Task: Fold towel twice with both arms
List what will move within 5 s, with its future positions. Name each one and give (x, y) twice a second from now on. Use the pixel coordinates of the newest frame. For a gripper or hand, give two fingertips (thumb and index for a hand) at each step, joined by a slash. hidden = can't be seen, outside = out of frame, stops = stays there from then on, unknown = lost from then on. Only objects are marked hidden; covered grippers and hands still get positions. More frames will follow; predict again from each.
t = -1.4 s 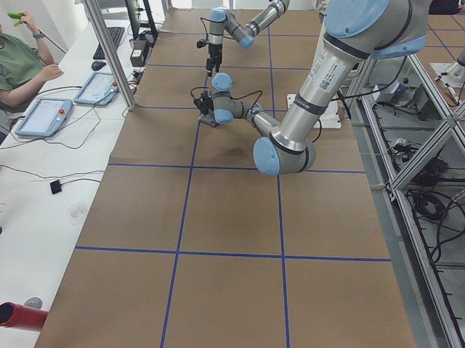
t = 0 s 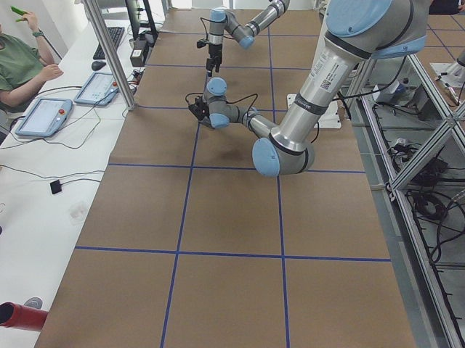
hand on the left: (21, 19)/(21, 12) (20, 20)/(19, 13) (19, 21)/(17, 13) (18, 22)/(15, 13) (16, 21)/(13, 14) (15, 21)/(12, 15) (15, 21)/(11, 15) (15, 23)/(10, 17) (15, 25)/(11, 21) stops
robot's left gripper: (204, 114)/(202, 113) (205, 118)/(194, 106) (208, 116)/(197, 104) (213, 121)/(202, 109) (213, 121)/(202, 109) (212, 114)/(200, 101) (198, 111)/(187, 97) (181, 127)/(176, 111) (170, 157)/(173, 141) (167, 189)/(175, 171) (170, 212)/(180, 192)
robot's right gripper: (211, 77)/(218, 73) (211, 77)/(218, 73) (211, 77)/(217, 73) (209, 76)/(216, 72) (207, 73)/(214, 70) (203, 67)/(210, 64) (196, 53)/(203, 50) (196, 39)/(200, 32) (200, 30)/(201, 21) (206, 18)/(205, 10) (209, 11)/(208, 4)

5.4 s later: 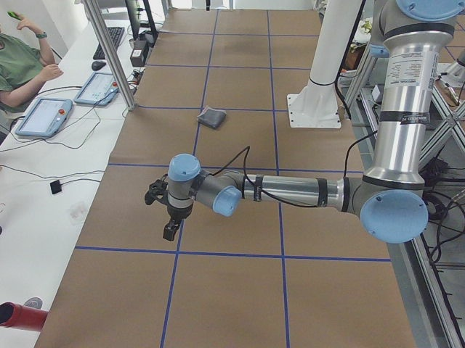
hand on the left: (18, 27)/(15, 22) (20, 24)/(17, 19) (24, 21)/(21, 16) (29, 18)/(27, 13) (30, 18)/(28, 13) (29, 19)/(26, 14) (28, 20)/(25, 15) stops
robot's left gripper: (172, 236)/(184, 216) (176, 246)/(188, 226) (188, 245)/(197, 221) (193, 251)/(202, 226) (196, 252)/(204, 227) (196, 253)/(205, 228) (195, 252)/(204, 227) (195, 251)/(203, 227) (197, 254)/(206, 229) stops
robot's right gripper: (210, 11)/(209, 3) (214, 12)/(213, 4) (223, 4)/outside (229, 3)/outside (233, 5)/outside stops

